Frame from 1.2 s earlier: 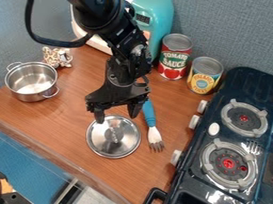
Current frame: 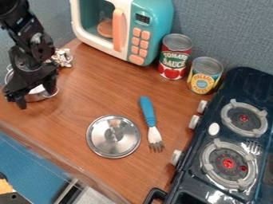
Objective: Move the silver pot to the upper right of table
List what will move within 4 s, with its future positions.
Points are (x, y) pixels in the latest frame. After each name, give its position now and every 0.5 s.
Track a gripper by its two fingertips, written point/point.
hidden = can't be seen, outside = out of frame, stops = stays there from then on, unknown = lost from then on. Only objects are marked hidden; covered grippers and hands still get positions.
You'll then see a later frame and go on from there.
silver pot: (32, 81) (30, 80) (30, 80) (30, 79) (52, 70) (80, 58) (102, 55) (116, 65) (130, 75)
black robot gripper: (23, 109)/(51, 94) (13, 109)/(39, 92) (10, 107)/(29, 91) (17, 102)/(23, 94) (38, 91)/(42, 85) (63, 78)/(67, 72) (84, 74)/(88, 68) (100, 82)/(104, 76) (116, 91)/(120, 85)

